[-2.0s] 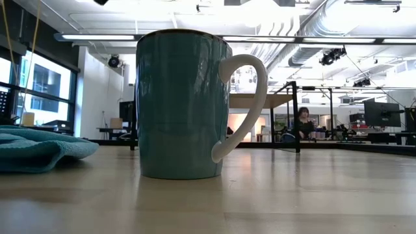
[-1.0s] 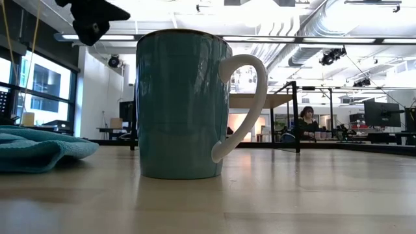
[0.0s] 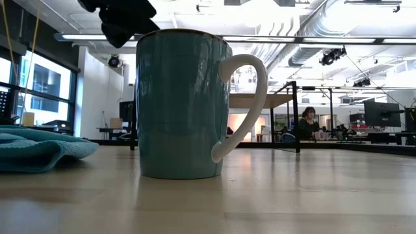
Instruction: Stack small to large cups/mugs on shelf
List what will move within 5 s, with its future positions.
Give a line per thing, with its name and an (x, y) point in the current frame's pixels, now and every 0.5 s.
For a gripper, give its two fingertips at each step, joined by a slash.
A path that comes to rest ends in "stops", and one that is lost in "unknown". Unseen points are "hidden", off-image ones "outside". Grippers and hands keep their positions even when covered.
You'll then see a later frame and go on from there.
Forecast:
teal mug with white handle: (192, 103) (192, 103) (192, 103) (192, 103) (190, 102) (187, 100) (185, 98) (183, 83) (175, 68) (164, 56) (157, 51)
robot's left gripper: (160, 30)/(156, 15) (176, 32)/(176, 15) (165, 50)/(172, 32) (149, 61)/(160, 44) (146, 66)/(157, 50) (151, 80)/(164, 64) (157, 79)/(165, 68) (160, 76)/(161, 74) (163, 57)/(163, 56) (161, 47)/(162, 46) (160, 44)/(160, 43)

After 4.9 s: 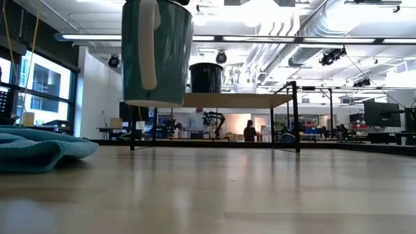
teal mug with white handle: (157, 52) (159, 49) (161, 48) (162, 46) (164, 45) (167, 50) (167, 60) (164, 64) (164, 66) (166, 72) (166, 71)
robot's left gripper: (159, 44)/(159, 44) (162, 40)/(162, 40) (163, 39)/(163, 39) (160, 44)/(160, 44) (164, 40)/(164, 40) (164, 36)/(164, 36) (170, 50)/(170, 50) (165, 53)/(165, 53) (165, 55)/(165, 55) (167, 60)/(167, 60) (167, 61)/(167, 61)
robot's right gripper: outside outside outside outside outside outside outside outside outside outside/(325, 2) outside/(324, 5)

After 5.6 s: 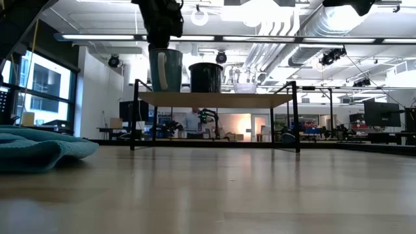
robot's left gripper: (166, 64)/(166, 64) (165, 66)/(165, 66) (166, 67)/(166, 67) (167, 66)/(167, 66) (167, 66)/(167, 66) (168, 66)/(167, 66) (168, 66)/(168, 65) (167, 66)/(167, 66) (169, 61)/(169, 60) (171, 39)/(171, 38) (164, 19)/(165, 18)

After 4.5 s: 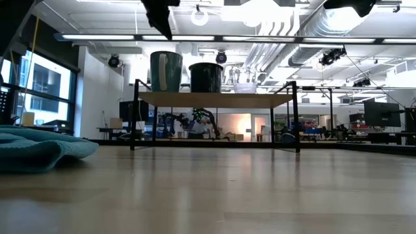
robot's left gripper: (171, 39)/(171, 38) (164, 19)/(165, 18) outside outside outside outside outside outside outside outside outside
robot's right gripper: outside/(325, 8) outside/(325, 7) outside/(322, 1) outside outside outside outside outside outside outside outside

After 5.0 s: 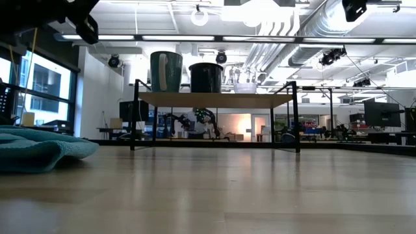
robot's left gripper: outside outside outside (104, 3)/outside (107, 21)/(102, 13) (109, 32)/(104, 24) (111, 50)/(108, 43) (115, 50)/(112, 42) outside outside outside
robot's right gripper: outside outside outside/(337, 9) outside/(341, 6) (355, 9)/(338, 24) (346, 24)/(331, 38) (343, 40)/(329, 53) (335, 48)/(324, 60) (338, 32)/(326, 42) (342, 22)/(329, 32) (344, 17)/(330, 27)

